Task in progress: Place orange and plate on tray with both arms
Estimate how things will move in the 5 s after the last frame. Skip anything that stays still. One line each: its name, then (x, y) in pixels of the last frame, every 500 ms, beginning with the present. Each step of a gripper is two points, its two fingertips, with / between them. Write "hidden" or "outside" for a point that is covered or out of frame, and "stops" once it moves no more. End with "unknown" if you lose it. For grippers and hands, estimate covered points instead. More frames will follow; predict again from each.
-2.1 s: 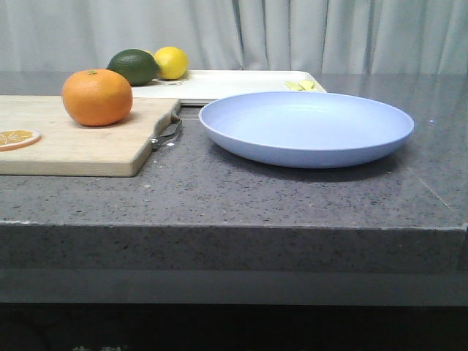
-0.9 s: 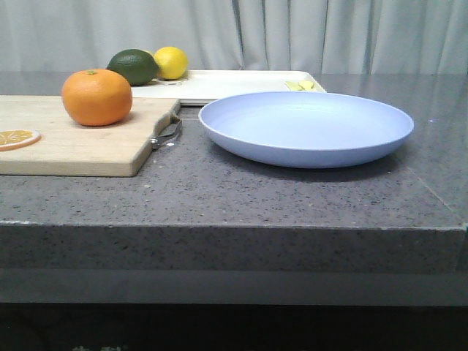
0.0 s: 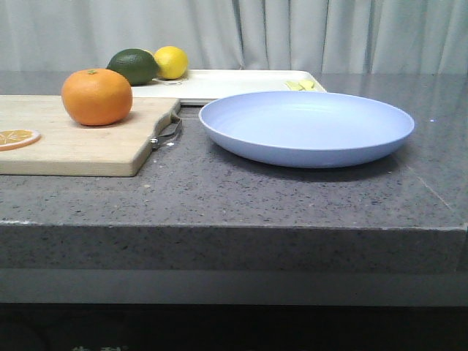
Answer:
whole orange: (97, 97) (97, 97) (97, 97) (97, 97) (97, 97) (97, 97) (123, 76) (209, 65) (288, 106) (295, 109) (295, 109)
robot's left gripper: outside outside outside outside/(17, 58) (106, 106)/(161, 107) (133, 161)/(184, 163) (137, 162)/(176, 164) (253, 110)/(296, 113) (334, 163)/(383, 173) (330, 144)/(395, 156) (361, 103)/(366, 103)

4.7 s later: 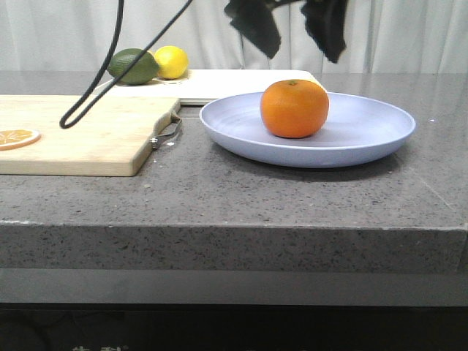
whole orange: (295, 109) (295, 109) (295, 109) (295, 109) (295, 109) (295, 109) (295, 109) (289, 107) (257, 83) (204, 54) (183, 69)
light blue plate: (307, 129) (307, 129) (307, 129) (307, 129) (307, 129) (307, 129) (307, 129) (303, 126) (280, 97) (242, 59) (223, 74)
robot's left gripper: (338, 112)/(394, 118) (339, 114)/(339, 114) (253, 80)/(253, 80) (14, 88)/(14, 88) outside outside stops
robot's right gripper: outside outside outside outside outside outside (399, 85)/(459, 97) (395, 110)/(406, 113) (378, 71)/(383, 72) (305, 16)/(309, 18) (288, 64)/(290, 66)

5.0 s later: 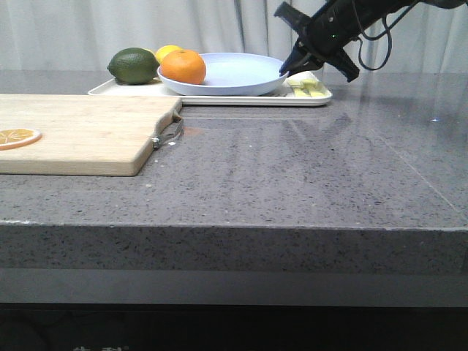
light blue plate: (223, 74) (211, 80) stops
robot's right gripper: (288, 64)/(290, 66) (271, 65)/(282, 75) outside outside outside outside stops

